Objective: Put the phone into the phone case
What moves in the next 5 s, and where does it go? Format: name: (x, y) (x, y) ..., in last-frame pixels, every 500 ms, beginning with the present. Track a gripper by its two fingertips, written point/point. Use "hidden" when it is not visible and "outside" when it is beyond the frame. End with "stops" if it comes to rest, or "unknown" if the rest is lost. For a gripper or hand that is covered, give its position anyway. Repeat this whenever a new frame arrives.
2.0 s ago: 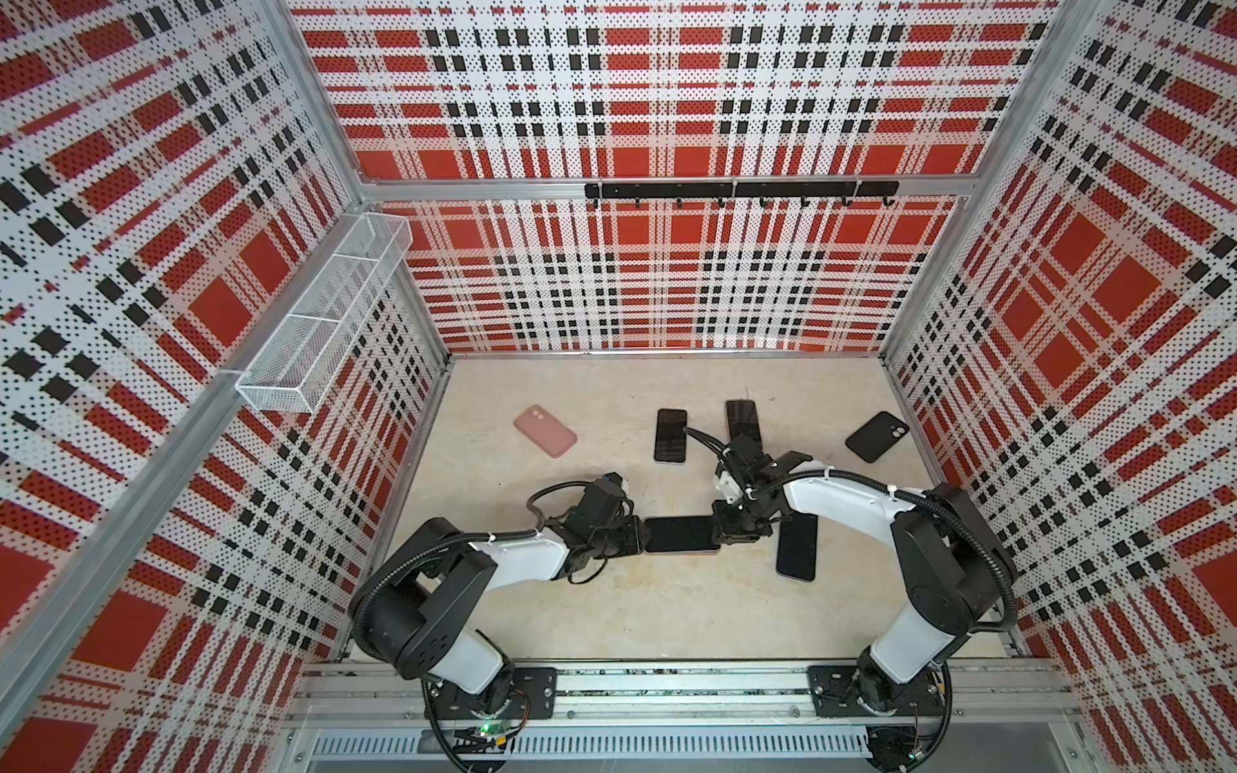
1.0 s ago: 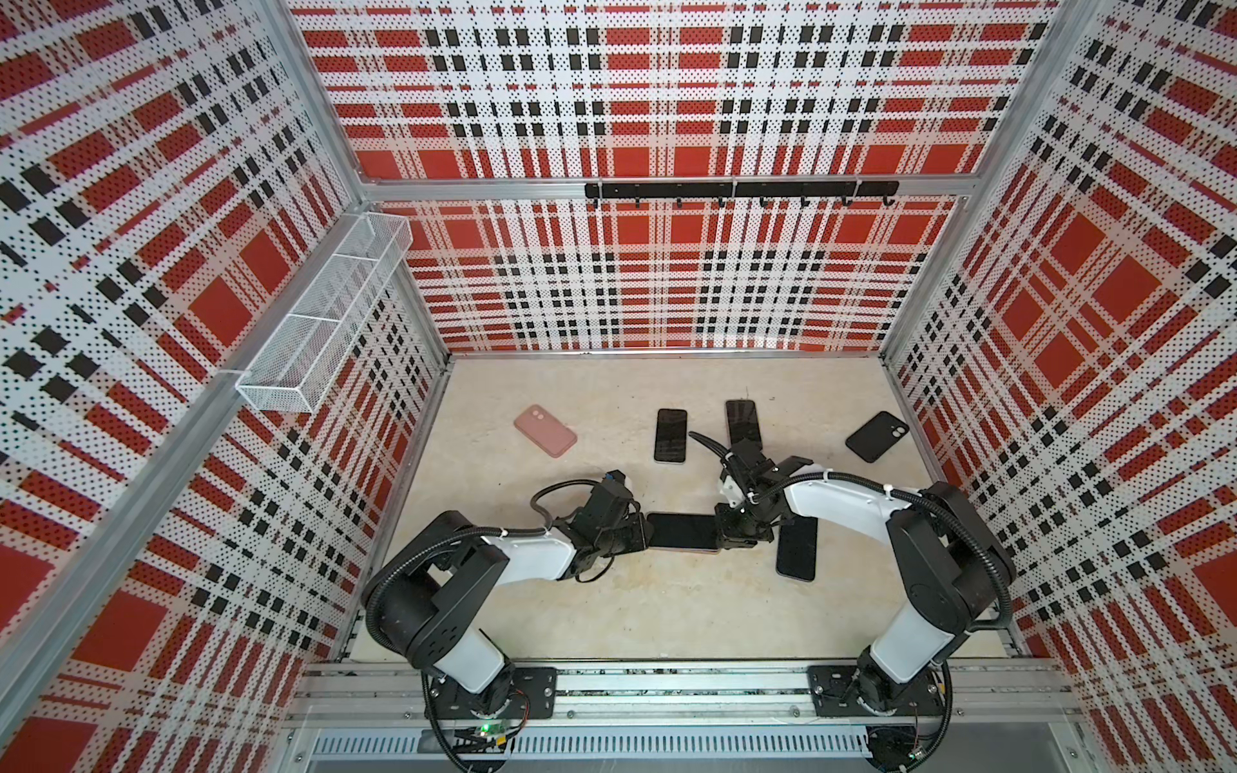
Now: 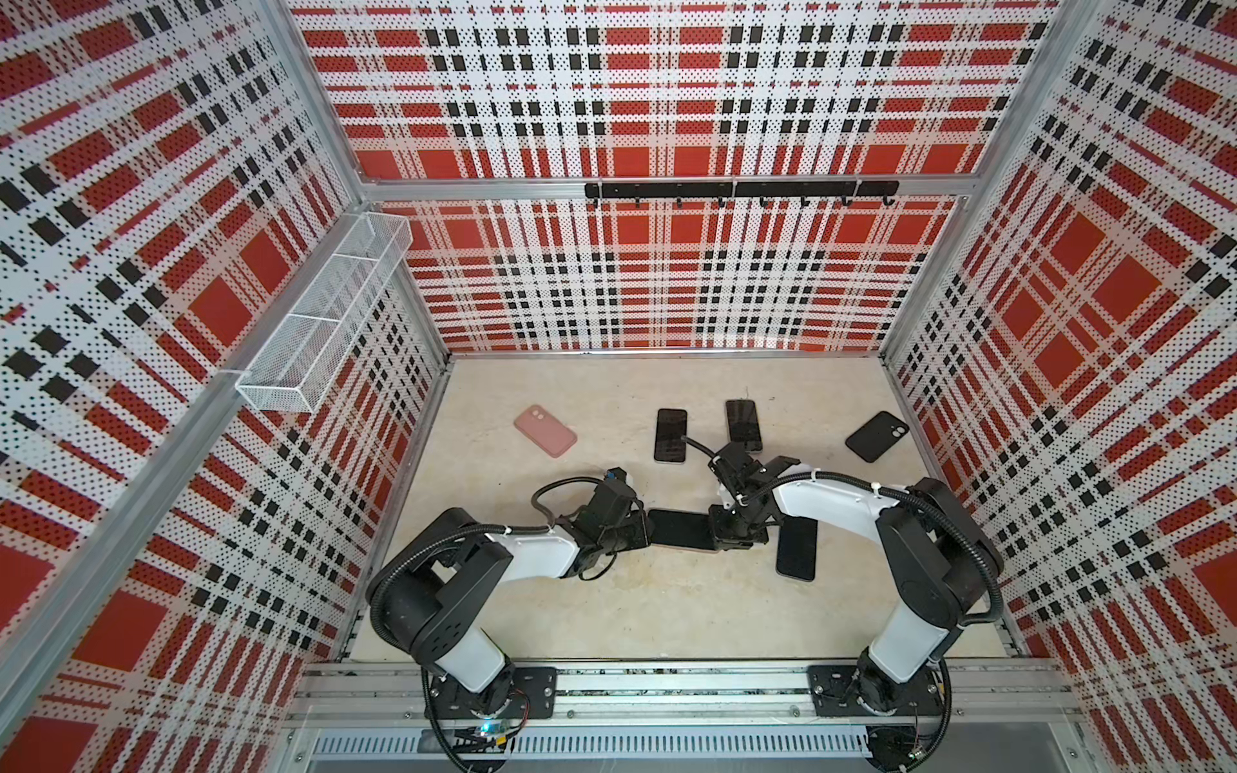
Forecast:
robot's left gripper: (646, 531)/(654, 529) (640, 533)/(653, 531) (640, 529)/(651, 527) (642, 527)/(651, 526) (645, 526)/(653, 525) (645, 527)/(653, 525) (646, 526)/(653, 524) (621, 498)/(638, 494) (585, 500)/(614, 492) stops
robot's right gripper: (718, 552)/(724, 552) (730, 522)/(743, 521) (719, 519)/(728, 518) (715, 519)/(721, 518) (717, 521)/(721, 521) (715, 527)/(720, 526) (714, 528)/(720, 527) (695, 512)/(725, 494) (692, 544)/(705, 502) (690, 550)/(699, 507) (693, 558)/(700, 515)

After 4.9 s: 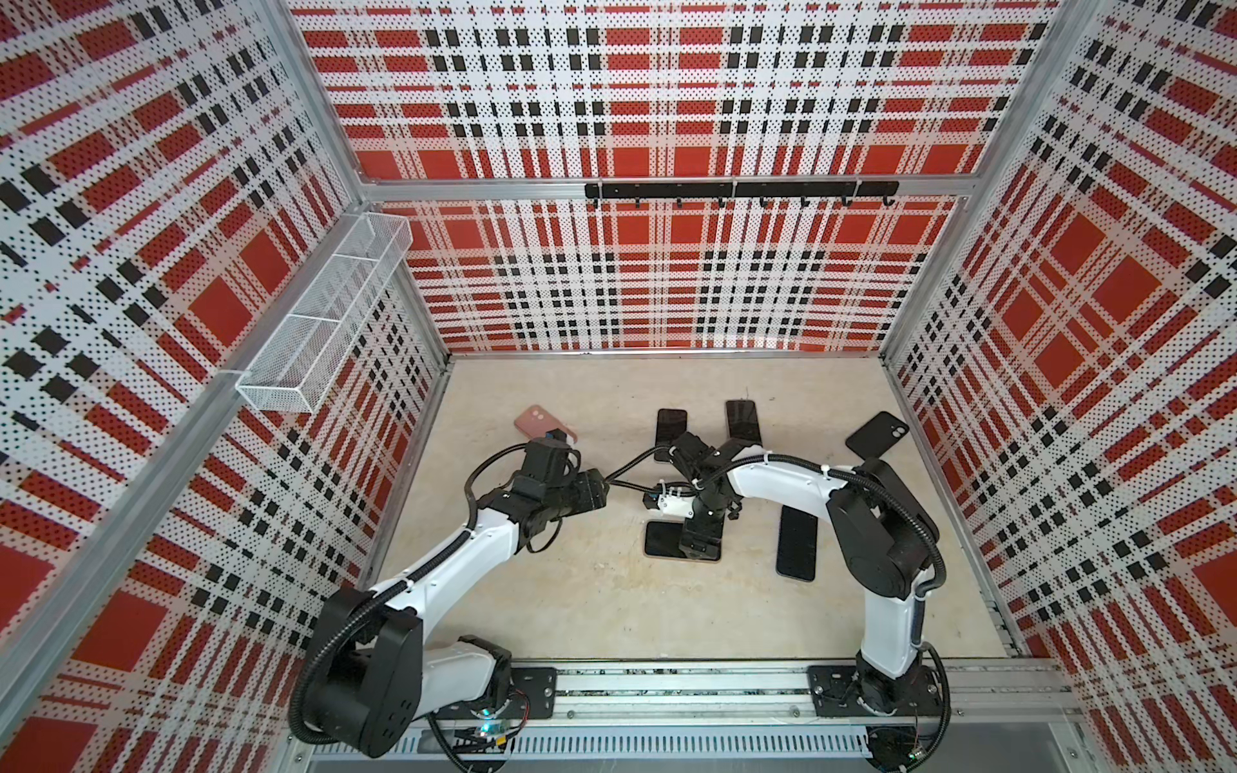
black phone in pink case: (682, 541) (682, 541) (682, 541) (682, 541) (698, 516) (783, 443) (788, 423) (777, 423) stops
robot's left gripper: (577, 493)/(607, 485) (578, 493)/(608, 485) (578, 493)/(607, 485) (551, 482)/(580, 472) (541, 470)/(571, 461) (593, 480)/(623, 475) (603, 496)/(634, 491) stops
robot's right gripper: (691, 557)/(698, 514) (692, 559)/(698, 515) (693, 567)/(698, 524) (694, 562)/(701, 525) (704, 537)/(721, 506) (773, 455)/(808, 450) (773, 430)/(805, 430) (764, 430)/(798, 431) (786, 423)/(823, 427) (843, 419)/(871, 430) (849, 426)/(865, 432)

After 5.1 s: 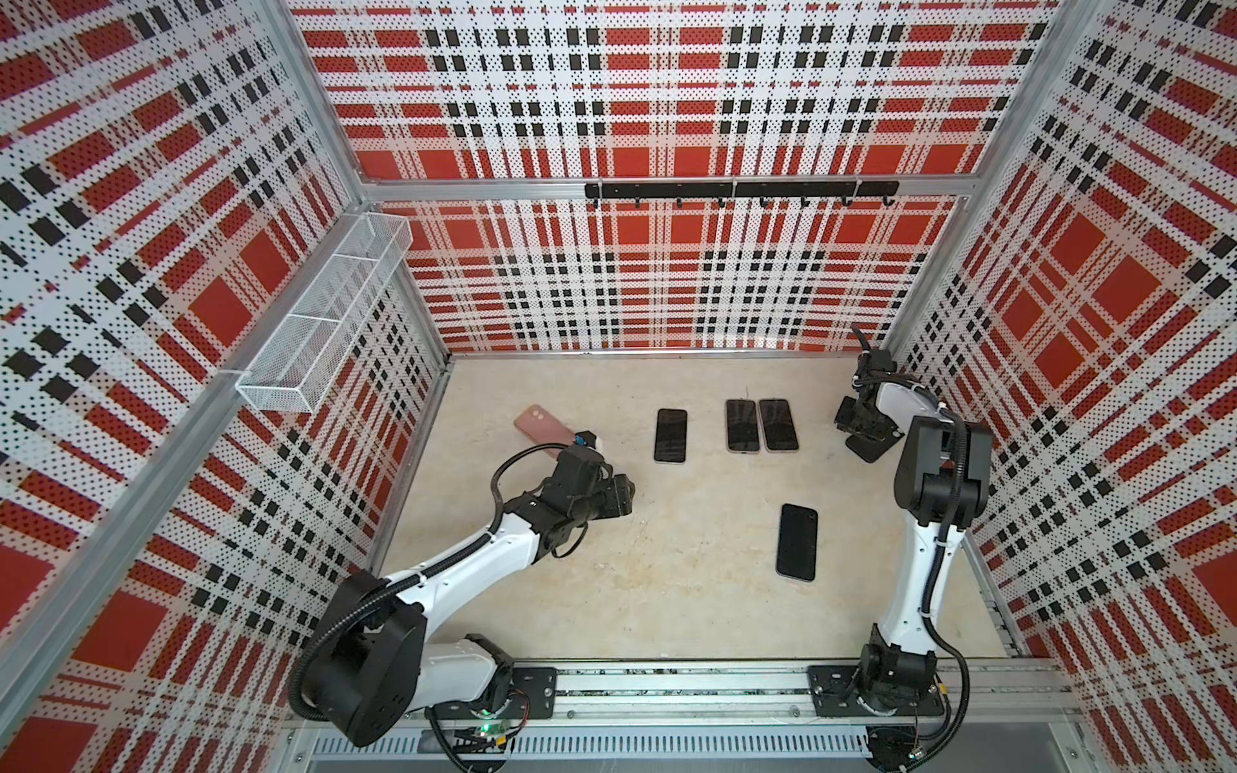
black phone case: (878, 437) (876, 431) (835, 423) (683, 505) (674, 518) stops
robot's left gripper: (602, 492)/(633, 488) (604, 487)/(634, 482) (583, 448)/(611, 439) (541, 456)/(570, 445) (531, 465)/(559, 453) (566, 463)/(594, 455) (618, 511)/(641, 510) (629, 524)/(647, 523) stops
robot's right gripper: (849, 428)/(864, 435) (855, 436)/(857, 436) (813, 439)/(814, 439) (692, 526)/(692, 525) (687, 556)/(690, 532) (691, 529)/(721, 489) (775, 537)/(829, 542) (781, 548)/(831, 561) (778, 547)/(822, 556) stops

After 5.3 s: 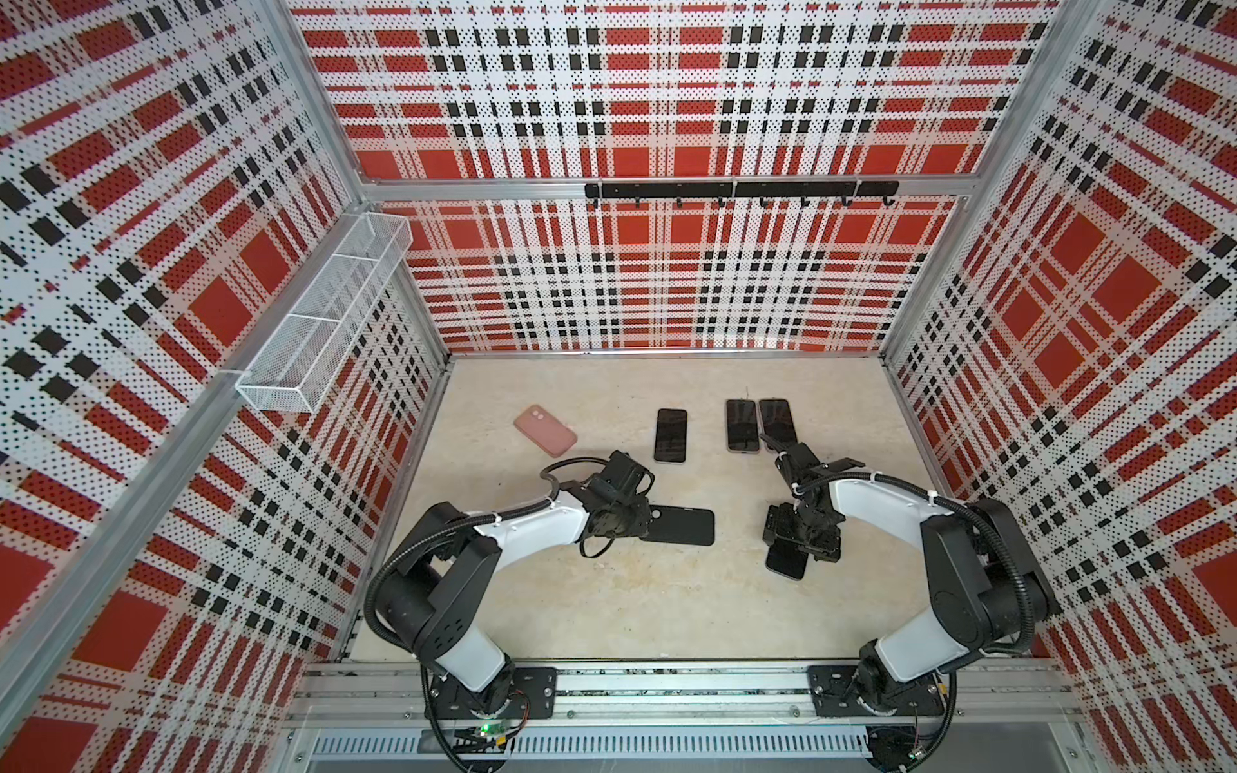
black phone: (791, 541) (772, 527) (749, 516) (708, 516) (691, 515) (690, 511) (689, 508) (688, 488) (698, 473) (704, 478) (709, 479)
robot's left gripper: (630, 521)/(646, 520) (614, 492)/(630, 490) (621, 470)/(640, 466) (640, 484)/(659, 475) (656, 493)/(669, 487) (664, 500)/(671, 497) (668, 499)/(670, 498) (672, 482)/(674, 481) (680, 472)/(681, 471) stops
robot's right gripper: (771, 543)/(815, 557) (776, 546)/(812, 555) (735, 524)/(765, 513) (701, 533)/(713, 504) (691, 535)/(697, 503) (689, 529)/(694, 496) (690, 528)/(699, 483) (737, 474)/(779, 456) (738, 484)/(756, 491) (729, 479)/(735, 487) (730, 482)/(731, 485)

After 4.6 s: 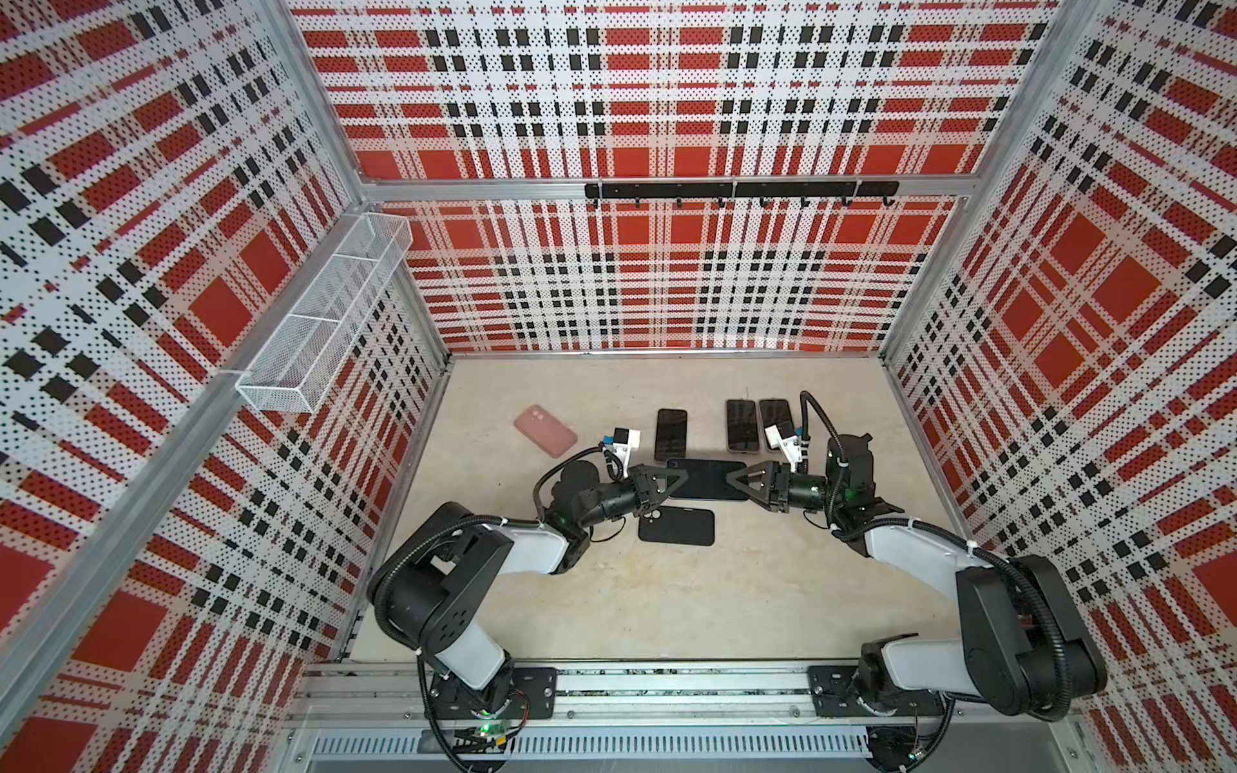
black phone: (705, 479) (709, 479) (729, 479) (723, 518) (720, 520) (715, 519) (702, 516) (691, 515) (686, 519) stops
robot's left gripper: (686, 477)/(687, 476) (686, 478)/(687, 476) (655, 463)/(670, 453) (640, 502)/(659, 497) (636, 518)/(653, 514) (642, 520)/(652, 518) stops
robot's right gripper: (728, 478)/(732, 485) (731, 482)/(731, 483) (749, 481)/(750, 482) (738, 520)/(739, 522) (735, 519)/(736, 520) (728, 520)/(729, 521) (710, 521)/(712, 523) (696, 517)/(697, 518) (693, 515)/(696, 517) (699, 526)/(712, 530) (715, 520)/(729, 522)

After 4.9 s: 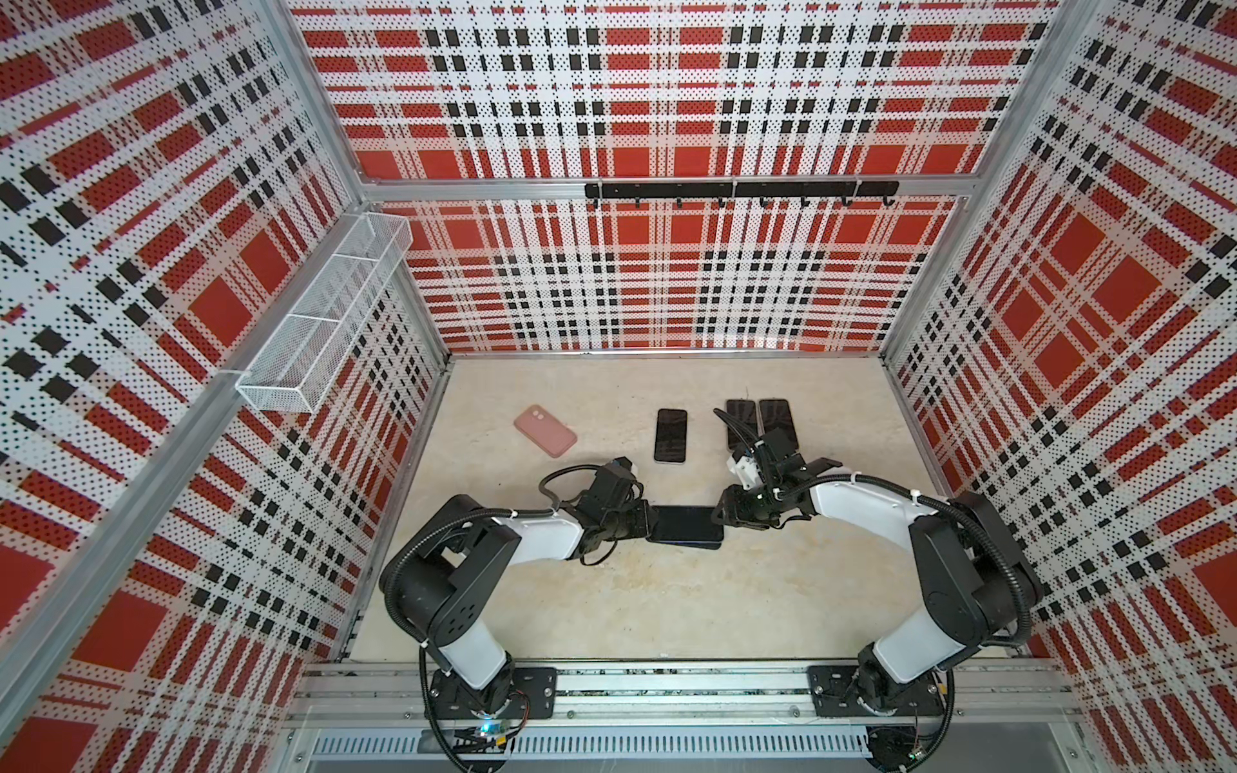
robot's right gripper: (712, 520)/(728, 522) (722, 533)/(728, 534) (717, 544)/(721, 545) (718, 547)/(721, 547) (720, 550)/(722, 550) (719, 550)/(722, 550) (719, 545)/(726, 545) (726, 541)/(736, 542) (721, 539)/(726, 539) stops

